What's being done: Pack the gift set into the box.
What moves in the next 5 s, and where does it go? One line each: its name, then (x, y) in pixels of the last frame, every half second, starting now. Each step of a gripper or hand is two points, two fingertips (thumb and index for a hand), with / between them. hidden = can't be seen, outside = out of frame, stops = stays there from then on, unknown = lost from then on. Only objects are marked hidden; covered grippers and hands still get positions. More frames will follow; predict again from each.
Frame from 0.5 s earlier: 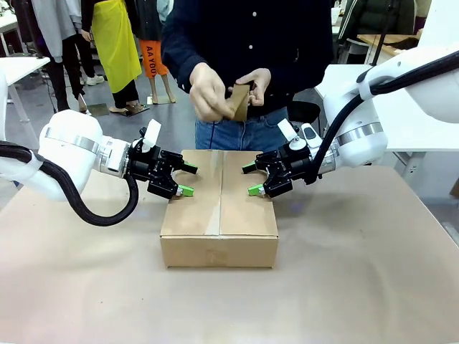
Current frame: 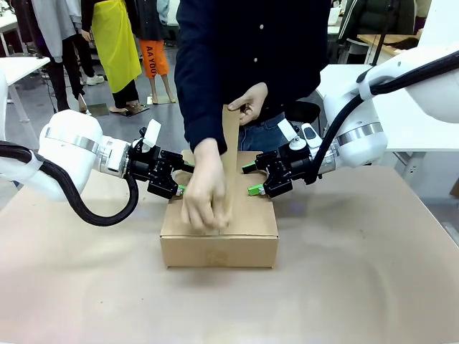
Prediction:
brown packing tape strip: (229, 163) (227, 172) (225, 180) (225, 182) (224, 185) (223, 186) (224, 186) (224, 190) (224, 195) (224, 199) (224, 200)
hand on the left: (229, 220)/(220, 228) (234, 234)/(221, 239) (239, 249)/(221, 251) (252, 233)/(225, 260) (251, 196)/(229, 234) (247, 164)/(232, 202) (248, 167)/(236, 198) (246, 169)/(236, 196) (242, 170)/(234, 191) (234, 153)/(234, 167) (215, 152)/(215, 163)
hand on the right: (229, 108)/(237, 120) (227, 113)/(227, 123) (226, 117)/(217, 125) (225, 120)/(227, 129) (225, 125)/(233, 136) (222, 122)/(230, 134) (228, 131)/(234, 138) (226, 142)/(236, 146) (225, 147)/(237, 151) (221, 143)/(234, 153) (231, 145)/(243, 157)

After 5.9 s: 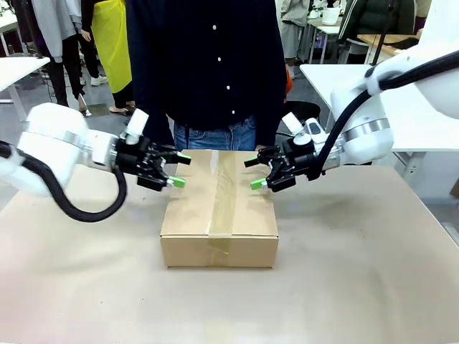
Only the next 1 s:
hand on the left: (176, 159)/(171, 168) (177, 169)/(171, 178) (179, 163)/(176, 173)
hand on the right: (257, 153)/(263, 166) (256, 156)/(263, 171) (265, 162)/(271, 174)
robot's left gripper: (185, 185)/(191, 162) (73, 156)/(82, 125) (22, 144)/(33, 116)
robot's right gripper: (245, 165)/(251, 184) (325, 122)/(327, 147) (373, 122)/(368, 144)

